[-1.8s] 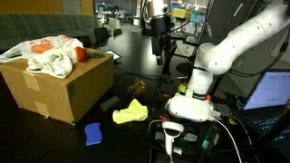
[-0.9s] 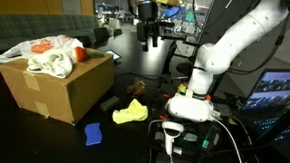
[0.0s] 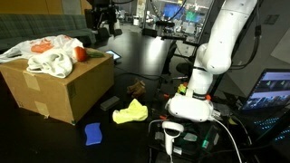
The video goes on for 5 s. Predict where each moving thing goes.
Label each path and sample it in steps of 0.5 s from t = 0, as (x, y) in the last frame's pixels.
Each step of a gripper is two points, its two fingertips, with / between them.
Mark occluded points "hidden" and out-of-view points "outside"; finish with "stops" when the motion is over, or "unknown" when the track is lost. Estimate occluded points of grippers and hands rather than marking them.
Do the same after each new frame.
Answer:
orange and green plush toy: (85, 54) (85, 54) (85, 54) (85, 54) (85, 54) (85, 54) (87, 54) (88, 55) (94, 55) (109, 59) (122, 63)
gripper: (111, 34)/(99, 39) (86, 35)/(71, 41) (82, 41)/(67, 47) (86, 45)/(72, 51) (86, 47)/(73, 53) (86, 49)/(74, 54) (86, 51)/(77, 55) (83, 54)/(81, 56) (91, 54)/(90, 55) (107, 55)/(106, 55) (121, 60)/(120, 59)

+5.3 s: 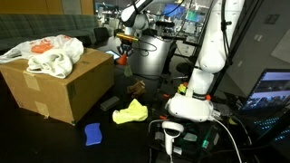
orange and green plush toy: (125, 64) (124, 57) (125, 53) (123, 73) (116, 75) stops
gripper: (125, 61)/(123, 61) (126, 55)/(124, 54) (127, 51)/(124, 49) (131, 52)/(123, 48) (132, 54)/(121, 49) (123, 49)/(107, 47) (106, 37)/(86, 39) (70, 33)/(48, 36) (56, 45)/(34, 48) (63, 53)/(44, 58) (69, 59)/(52, 65)

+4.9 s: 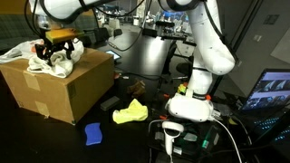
white towel: (52, 64) (52, 66) (50, 66) (40, 67) (19, 74) (13, 103) (13, 125) (23, 138) (33, 151) stops
white plastic bag with orange print: (46, 50) (46, 51) (46, 51) (46, 54) (43, 64) (40, 64) (38, 65) stops
gripper: (69, 58)/(51, 65) (70, 63)/(58, 68) (65, 65)/(62, 66) (52, 60)/(50, 61) (26, 62)/(24, 64) (4, 86)/(1, 89) outside (6, 46)/outside (39, 33)/(20, 44) (64, 39)/(49, 47) (75, 50)/(61, 56)

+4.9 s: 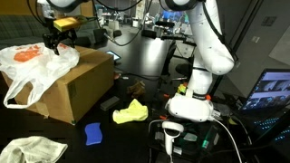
white plastic bag with orange print: (38, 67) (40, 67) (43, 66) (43, 66) (38, 73) (32, 85) (22, 108) (17, 119) (21, 122) (28, 125) (35, 127)
gripper: (73, 47)/(58, 54) (82, 56)/(70, 61) (83, 60)/(75, 63) (79, 60)/(78, 61) (70, 58)/(69, 59) (47, 61)/(46, 62) (20, 74)/(18, 75) outside (13, 68)/outside (35, 54)/(9, 59) (77, 59)/(59, 63)

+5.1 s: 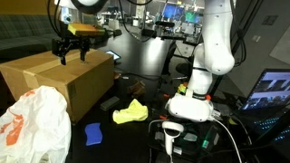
brown plush animal: (137, 88) (137, 88) (137, 88) (137, 88) (137, 88) (137, 88) (136, 89) (135, 88) (134, 88) (131, 78) (128, 68)
gripper: (81, 60)/(64, 64) (108, 64)/(92, 65) (130, 73)/(116, 76) (138, 79)/(125, 82) (142, 82)/(131, 85) (145, 85)/(136, 88) (143, 86)/(135, 90) (141, 88)/(133, 91) (137, 88)/(135, 89) (136, 84)/(135, 85) (136, 73)/(135, 74)

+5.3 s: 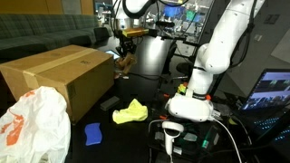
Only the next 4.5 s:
brown plush animal: (126, 62) (105, 49) (85, 39) (74, 40) (80, 50) (82, 53) stops
gripper: (129, 61)/(127, 61) (108, 45)/(106, 45) (89, 41)/(87, 40) (79, 42)/(74, 41) (81, 41)/(67, 38) (91, 47)/(76, 43) (107, 52)/(95, 45) (129, 60)/(119, 53) (138, 69)/(127, 64) (137, 76)/(125, 76)

